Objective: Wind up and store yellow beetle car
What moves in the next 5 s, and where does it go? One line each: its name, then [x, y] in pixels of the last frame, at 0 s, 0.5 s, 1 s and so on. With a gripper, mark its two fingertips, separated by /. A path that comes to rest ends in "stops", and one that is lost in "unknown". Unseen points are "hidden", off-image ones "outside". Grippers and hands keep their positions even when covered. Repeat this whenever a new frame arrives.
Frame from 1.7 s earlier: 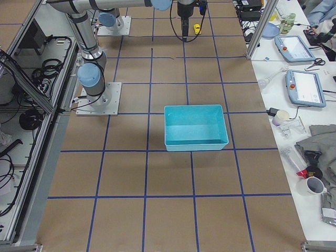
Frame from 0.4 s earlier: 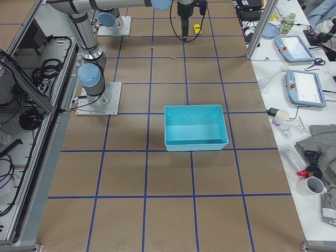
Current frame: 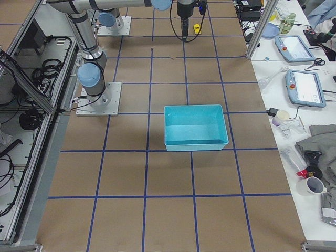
robot's left gripper: outside outside outside outside outside outside outside outside outside outside [190, 3]/[198, 8]

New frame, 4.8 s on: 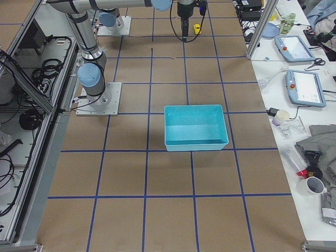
robot's left gripper: outside/[193, 3] [191, 8]/[200, 11] [190, 15]/[201, 16] [192, 22]/[203, 23] [195, 26]/[205, 27] [192, 28]/[203, 28] [192, 29]/[201, 29] [194, 30]/[199, 30] stops

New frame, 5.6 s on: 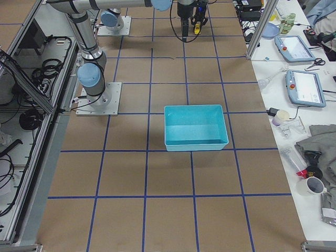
yellow beetle toy car: [197, 29] [197, 29] [197, 27] [197, 26] [196, 25] [196, 24] [196, 24] [196, 24] [197, 33] [199, 45] [201, 55]
robot's left gripper: [194, 31]/[199, 31] [194, 31]/[199, 31] [194, 30]/[199, 30] [194, 29]/[199, 29] [193, 27]/[198, 28] [193, 26]/[198, 26] [193, 25]/[198, 26] [192, 22]/[201, 22] [191, 16]/[202, 17] [191, 7]/[201, 10] outside

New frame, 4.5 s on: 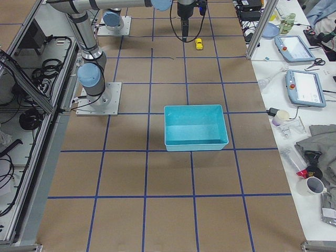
yellow beetle toy car: [199, 44] [201, 55] [202, 65] [203, 71] [203, 71] [203, 71] [203, 71] [203, 71] [204, 73] [208, 80] [213, 88]
robot's left gripper: [191, 8]/[201, 10] outside outside outside outside outside stops
robot's right gripper: [184, 31]/[184, 41] [184, 31]/[184, 41] [184, 32]/[185, 42] [188, 36]/[190, 47] [206, 50]/[211, 60] [204, 56]/[215, 62] [201, 64]/[214, 64] [200, 67]/[212, 65] [199, 70]/[208, 69] [205, 68]/[211, 67] [212, 75]/[219, 75]

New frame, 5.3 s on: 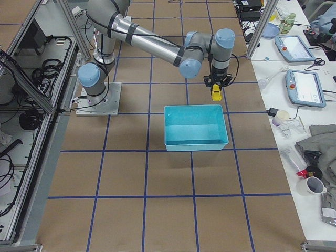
yellow beetle toy car: [216, 93] [208, 109] [201, 124] [198, 129] stops
robot's right gripper: [212, 90]/[219, 90] [200, 119]/[208, 118] [194, 127]/[201, 125] [194, 126]/[202, 124] [193, 125]/[208, 121] [195, 109]/[212, 105] [195, 81]/[213, 81] [193, 56]/[209, 62] [191, 36]/[203, 45] [189, 29]/[197, 38] [190, 28]/[192, 39]

